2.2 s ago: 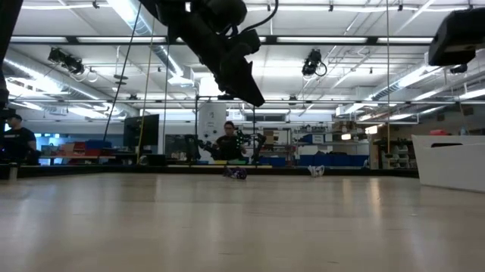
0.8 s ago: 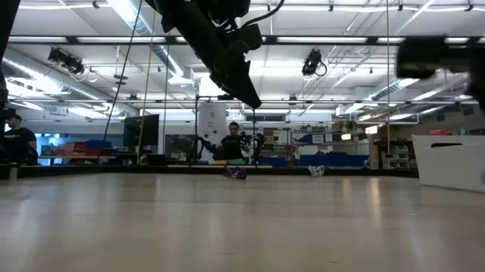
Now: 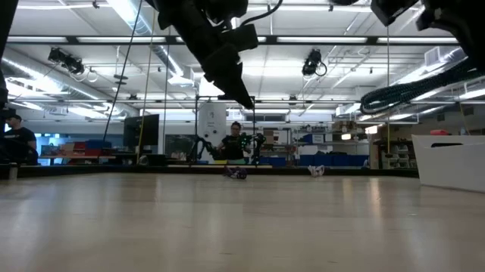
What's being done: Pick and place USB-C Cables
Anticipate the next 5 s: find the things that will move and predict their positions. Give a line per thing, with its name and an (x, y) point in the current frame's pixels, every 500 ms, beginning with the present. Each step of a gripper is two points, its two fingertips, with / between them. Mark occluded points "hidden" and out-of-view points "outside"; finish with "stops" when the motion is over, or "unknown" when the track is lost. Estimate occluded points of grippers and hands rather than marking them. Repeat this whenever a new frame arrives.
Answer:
green braided cable: (424, 89) (440, 92) (465, 98) hidden hidden hidden hidden hidden hidden hidden hidden
robot's left gripper: (251, 108)/(251, 108) (251, 83)/(250, 83) (249, 82)/(248, 82) (246, 84)/(245, 84) (247, 84)/(246, 83) (247, 83)/(247, 83) (239, 92)/(245, 91) (231, 125)/(237, 122) (249, 105)/(244, 109) (236, 136)/(231, 139) (235, 145)/(221, 151)
robot's right gripper: outside outside outside outside outside (386, 79)/(394, 82) (348, 35)/(356, 34) (352, 11)/(360, 10) (354, 12)/(362, 10) (353, 16)/(361, 13) (353, 15)/(360, 14)

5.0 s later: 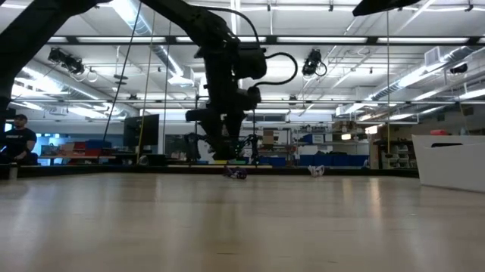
purple coiled cable: (236, 173) (236, 173) (232, 174) (227, 168) (249, 132) (285, 64) (299, 20) (299, 10) (295, 4) (307, 4) (318, 9)
robot's left gripper: (235, 145)/(221, 151) (242, 161)/(229, 165) (240, 168)/(232, 171) (236, 166)/(235, 166) (254, 139)/(254, 139) outside outside outside outside outside outside
robot's right gripper: (353, 15)/(360, 14) (354, 10)/(360, 10) (354, 10)/(360, 10) (354, 11)/(360, 10) (355, 14)/(361, 15) (357, 25)/(362, 26) (333, 12)/(345, 18) (309, 2)/(321, 16) outside outside outside

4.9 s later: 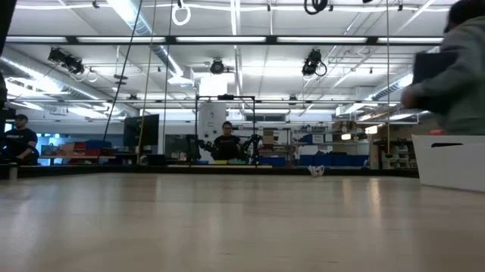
purple coiled cable: (316, 5) (327, 27) (338, 49) (362, 71) (434, 95) hidden hidden hidden hidden hidden hidden
robot's left gripper: outside outside (275, 43)/(275, 37) (268, 52)/(269, 48) (269, 66)/(270, 61) (256, 96)/(257, 95) (266, 89)/(268, 87) (268, 92)/(270, 92) (246, 108)/(249, 107) (247, 95)/(248, 91) (239, 100)/(241, 96)
robot's right gripper: outside outside (332, 15)/(333, 15) (358, 106)/(358, 107) outside outside (385, 111)/(391, 116) (331, 93)/(333, 92) (321, 134)/(321, 133) (305, 138)/(312, 137) (308, 161)/(318, 162)

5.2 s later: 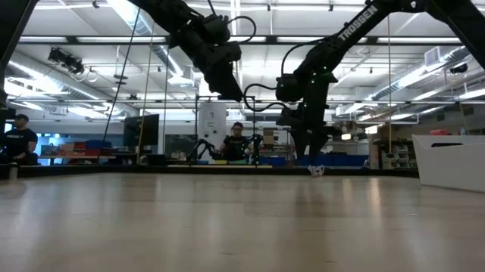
white coiled cable: (316, 171) (318, 171) (320, 171) (343, 125) (415, 97) (458, 80) hidden hidden hidden hidden hidden
robot's left gripper: (240, 100)/(241, 96) (241, 100)/(242, 96) (243, 99)/(244, 95) (242, 99)/(244, 95) (241, 101)/(242, 96) (244, 106)/(244, 101) (246, 105)/(247, 100) (247, 105)/(248, 100) (293, 43)/(286, 30) outside outside
robot's right gripper: (298, 159)/(309, 161) (309, 175)/(320, 174) (326, 173)/(327, 173) (345, 125)/(345, 125) (404, 69)/(405, 70) outside outside outside (383, 64)/(385, 67) outside outside

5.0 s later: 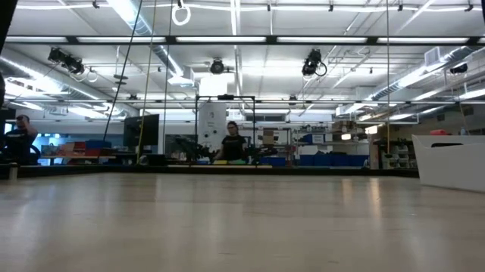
robot's right gripper: outside (359, 28)/(355, 33) outside (397, 14)/(394, 18) (406, 42)/(406, 43) outside (471, 40)/(457, 56) outside outside (458, 133)/(466, 132) (447, 152)/(455, 150)

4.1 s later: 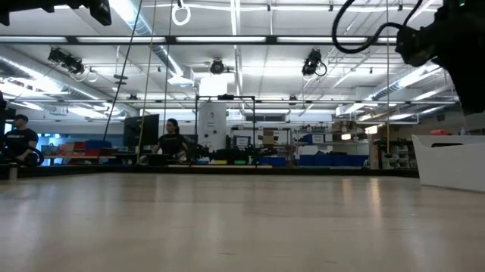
white plastic bin: (456, 162) (452, 162) (449, 162) (435, 161) (383, 155) (342, 155) (302, 157) (263, 158) (256, 159) stops
robot's right gripper: (474, 110)/(482, 111) (451, 138)/(460, 138) (451, 158)/(458, 156) (437, 170)/(438, 169) (371, 160)/(371, 160) (296, 168)/(296, 168) (247, 172)/(247, 172) stops

